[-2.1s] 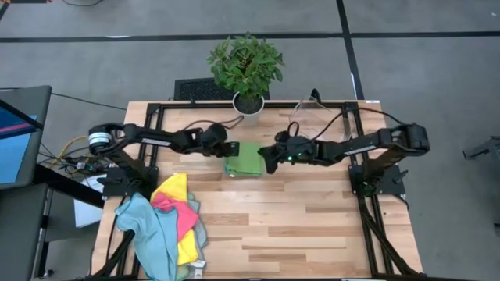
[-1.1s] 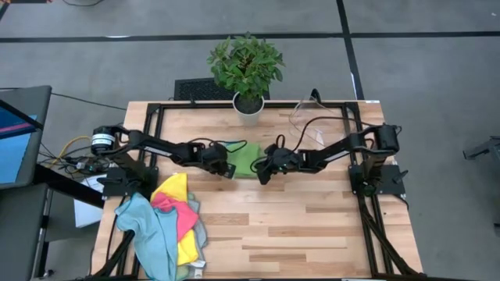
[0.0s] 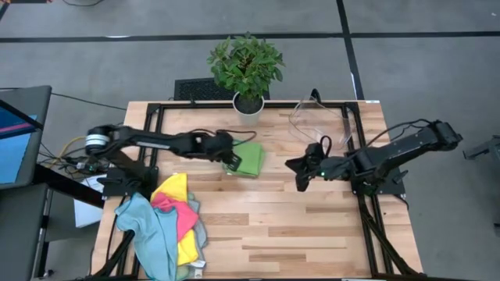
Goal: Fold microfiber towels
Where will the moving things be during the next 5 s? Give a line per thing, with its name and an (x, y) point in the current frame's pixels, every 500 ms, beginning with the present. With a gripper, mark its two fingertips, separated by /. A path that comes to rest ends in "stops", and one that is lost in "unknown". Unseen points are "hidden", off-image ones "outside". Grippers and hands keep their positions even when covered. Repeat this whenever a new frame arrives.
folded green towel: (243, 159) (235, 157) (229, 154) stops
light blue towel: (151, 235) (151, 235) (151, 235) (151, 235) (151, 235) (151, 235) (151, 235) (151, 235) (151, 235) (154, 236) (170, 234)
robot's left gripper: (234, 154)/(234, 154) (225, 156)/(225, 156) (212, 139)/(212, 139) (185, 183)/(185, 183) (153, 214)/(156, 219) (158, 203)/(160, 213) (159, 206)/(161, 215) (163, 207)/(164, 216) (159, 213)/(159, 222) (166, 224)/(166, 224) (199, 217)/(199, 217)
robot's right gripper: (285, 164)/(287, 161) (284, 169)/(286, 167) (284, 170)/(285, 167) (285, 176)/(286, 174) (285, 176)/(286, 174) (284, 176)/(286, 173) (285, 176)/(286, 174) (285, 176)/(286, 174) (285, 176)/(286, 174) (284, 178)/(285, 176) (265, 191)/(265, 187)

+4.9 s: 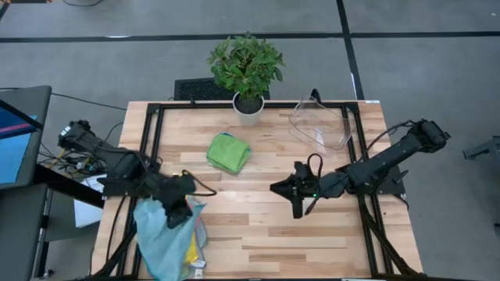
light blue towel: (165, 235) (190, 231) (203, 227) (212, 222) (251, 223) (269, 229) (279, 237) (273, 242) (269, 245) (275, 246) (277, 247)
robot's left gripper: (193, 214)/(193, 214) (219, 212)/(219, 212) (230, 207)/(230, 207) (235, 198)/(235, 198) (252, 189)/(251, 192) (271, 198)/(270, 203) (267, 196)/(266, 201) (232, 218)/(232, 219) (205, 233)/(205, 234) (218, 206)/(219, 211) (268, 203)/(269, 208)
robot's right gripper: (270, 189)/(270, 186) (253, 201)/(254, 188) (238, 210)/(237, 196) (237, 207)/(237, 203) (269, 216)/(269, 215) (306, 246)/(306, 246) (316, 261)/(316, 261) (316, 253)/(317, 253) (317, 249)/(317, 248) (326, 254)/(326, 253) (327, 254)/(327, 253)

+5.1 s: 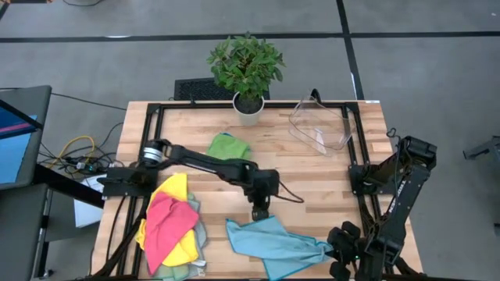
light blue towel: (277, 247) (277, 247) (277, 247) (277, 247) (277, 247) (276, 249) (280, 234) (276, 223) (269, 214) (264, 212) (262, 220)
robot's left gripper: (265, 209)/(266, 214) (270, 216)/(271, 220) (272, 219)/(272, 219) (270, 221)/(271, 226) (271, 220)/(271, 227) (273, 233)/(273, 233) (274, 209)/(274, 209) (237, 141)/(237, 141) (230, 169)/(230, 169) (212, 211)/(212, 211) (215, 228)/(217, 232)
robot's right gripper: (327, 254)/(327, 253) (327, 254)/(327, 253) (327, 254)/(327, 253) (327, 254)/(327, 253) (327, 254)/(327, 253) (326, 254)/(326, 253) (318, 244)/(319, 243) (327, 177)/(328, 177) (323, 194)/(323, 193) (317, 236)/(318, 235) (308, 244)/(309, 243)

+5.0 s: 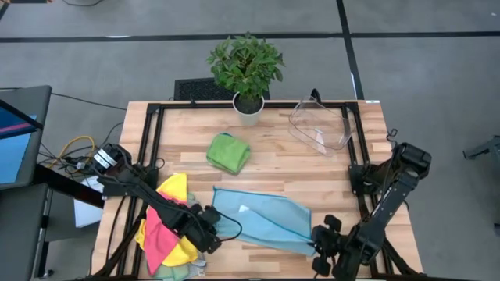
light blue towel: (262, 220) (263, 222) (263, 222) (263, 222) (263, 224) (262, 226) (260, 226) (258, 215) (259, 183) (264, 177) (265, 210)
robot's left gripper: (215, 228)/(217, 232) (216, 219)/(220, 227) (249, 204)/(251, 213) (262, 209)/(261, 219) (256, 215)/(254, 224) (252, 220)/(251, 226) (251, 220)/(251, 220) (234, 216)/(234, 216) (226, 155)/(226, 155) (224, 166)/(224, 166) (227, 227)/(227, 227)
robot's right gripper: (308, 244)/(309, 243) (310, 253)/(311, 251) (312, 254)/(312, 253) (312, 255)/(312, 254) (312, 255)/(312, 254) (312, 255)/(313, 253) (312, 254)/(312, 253) (305, 239)/(305, 238) (309, 160)/(310, 159) (312, 180)/(312, 179) (315, 238)/(315, 238)

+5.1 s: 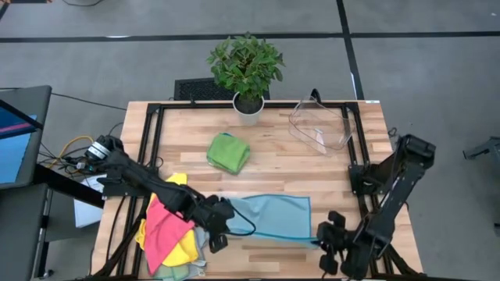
robot's left gripper: (226, 232)/(226, 232) (223, 223)/(223, 223) (227, 205)/(227, 205) (223, 204)/(223, 204) (227, 202)/(229, 207) (226, 198)/(231, 209) (215, 205)/(222, 216) (213, 207)/(220, 218) (211, 215)/(220, 227) (208, 227)/(212, 232) (212, 228)/(213, 228)
robot's right gripper: (314, 244)/(315, 243) (309, 230)/(309, 229) (307, 213)/(307, 212) (305, 206)/(306, 204) (303, 206)/(306, 201) (300, 217)/(306, 211) (297, 220)/(304, 213) (299, 218)/(301, 216) (300, 216)/(300, 216) (299, 217)/(299, 216) (303, 222)/(303, 222)

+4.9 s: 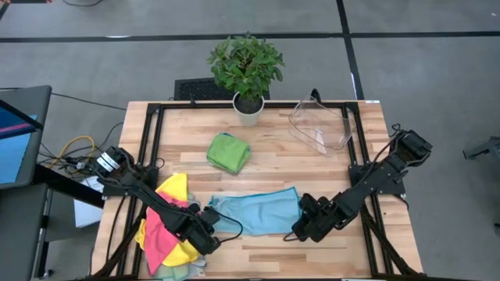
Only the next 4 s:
light blue towel: (257, 212) (260, 214) (262, 215) (262, 215) (262, 215) (266, 217) stops
robot's left gripper: (213, 229)/(213, 229) (214, 225)/(214, 225) (214, 226)/(214, 226) (215, 226)/(215, 226) (215, 226)/(215, 226) (215, 230)/(215, 230) (219, 237)/(219, 239) (221, 231)/(219, 243) (219, 228)/(218, 240)
robot's right gripper: (300, 220)/(300, 220) (309, 226)/(310, 224) (312, 222)/(318, 213) (305, 232)/(308, 224) (303, 237)/(306, 228) (310, 239)/(313, 231) (310, 238)/(313, 230) (311, 240)/(314, 231) (312, 245)/(315, 237)

